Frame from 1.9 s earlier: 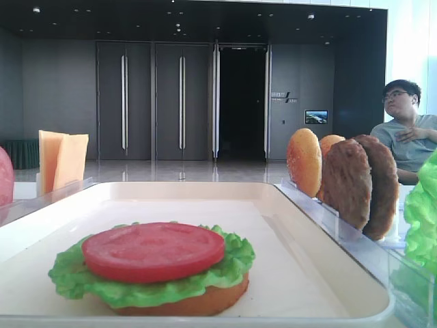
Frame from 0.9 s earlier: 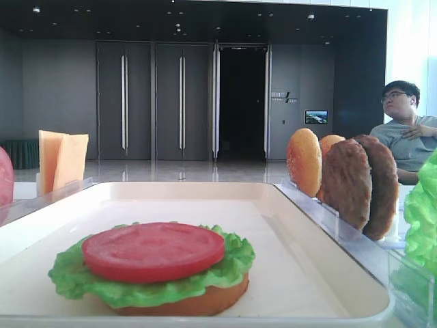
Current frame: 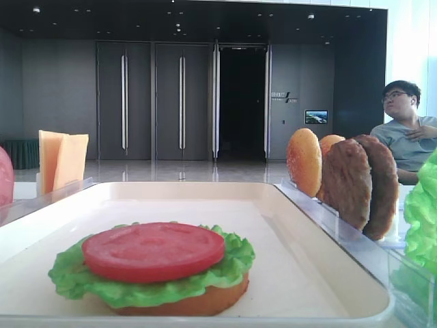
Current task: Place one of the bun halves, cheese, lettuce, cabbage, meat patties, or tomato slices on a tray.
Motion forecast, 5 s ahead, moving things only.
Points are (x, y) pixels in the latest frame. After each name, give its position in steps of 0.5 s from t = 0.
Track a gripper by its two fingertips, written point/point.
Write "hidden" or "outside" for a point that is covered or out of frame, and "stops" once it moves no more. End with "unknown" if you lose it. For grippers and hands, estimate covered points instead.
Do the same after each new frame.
robot's right gripper: outside outside outside outside outside outside (322, 40)/(390, 45) (332, 38)/(406, 47) (302, 71)/(377, 80) (262, 99)/(325, 108) (271, 119)/(332, 125)

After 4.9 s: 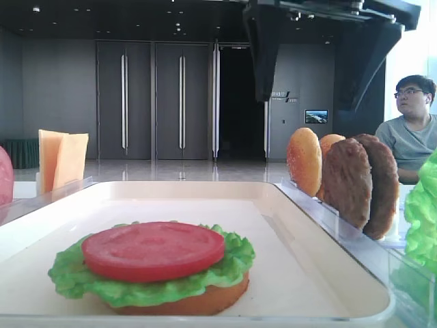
robot's right gripper: (270, 115)/(331, 121) (295, 122)/(356, 126) (297, 124)/(358, 127) (296, 143)/(356, 145) (294, 142)/(356, 145) (294, 140)/(355, 143) (284, 136)/(346, 141) (276, 136)/(336, 140) stops

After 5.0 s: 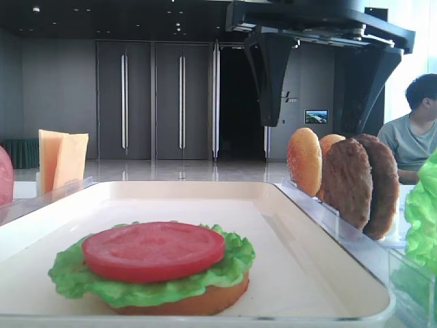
brown meat patty: (347, 185) (347, 185) (347, 186) (347, 187) (346, 187) (342, 189) (338, 191) (349, 189) (353, 188) (357, 188) (341, 189)
robot's right gripper: (276, 135)/(336, 141) (275, 139)/(336, 145) (280, 149)/(341, 153) (285, 153)/(342, 156) (295, 157)/(341, 158) (294, 166)/(302, 167) (287, 164)/(319, 165) (316, 163)/(361, 158) (317, 164)/(363, 158) (306, 160)/(352, 154) (302, 148)/(347, 142)

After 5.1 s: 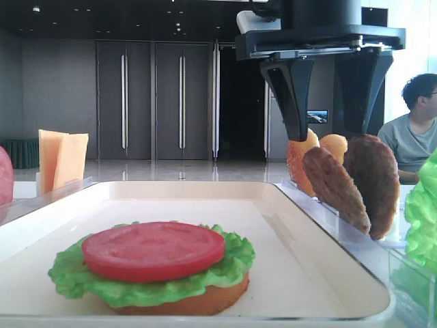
brown meat patty: (337, 190) (337, 190) (337, 190) (345, 188) (337, 161) (325, 124) (324, 84) (369, 41) (413, 29) (357, 17) hidden
robot's right gripper: (302, 148)/(347, 142) (284, 150)/(331, 148) (289, 173)/(336, 169) (320, 181)/(335, 178) (328, 176)/(338, 174) (305, 91)/(315, 91) (305, 75)/(316, 75) (371, 27)/(384, 27) outside outside outside

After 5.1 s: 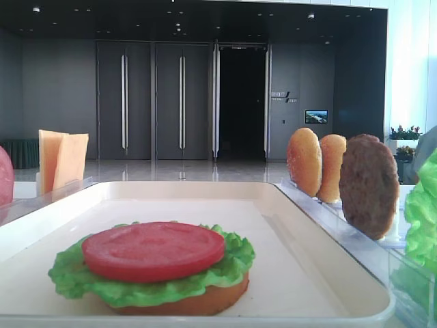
brown meat patty: hidden hidden (257, 64) (225, 109) (172, 134) (163, 164) (158, 192) (154, 203) (155, 206) (167, 217) (175, 241)
robot's right gripper: outside outside (259, 45)/(270, 59) (226, 95)/(235, 109) (175, 112)/(185, 128) (176, 131)/(186, 145) (169, 165)/(179, 180) (168, 180)/(178, 194) (166, 177)/(180, 196) (150, 155)/(195, 218) (163, 185)/(226, 258)

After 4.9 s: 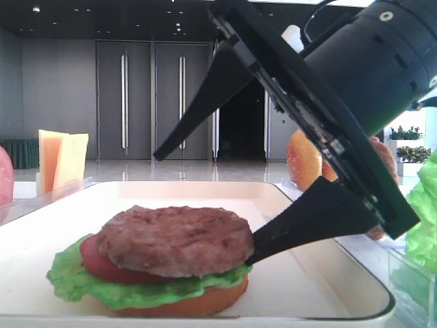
robot's right gripper: (162, 182)/(224, 255) (175, 178)/(239, 246) (183, 117)/(248, 174) (289, 53)/(345, 65) (403, 52)/outside outside outside stops

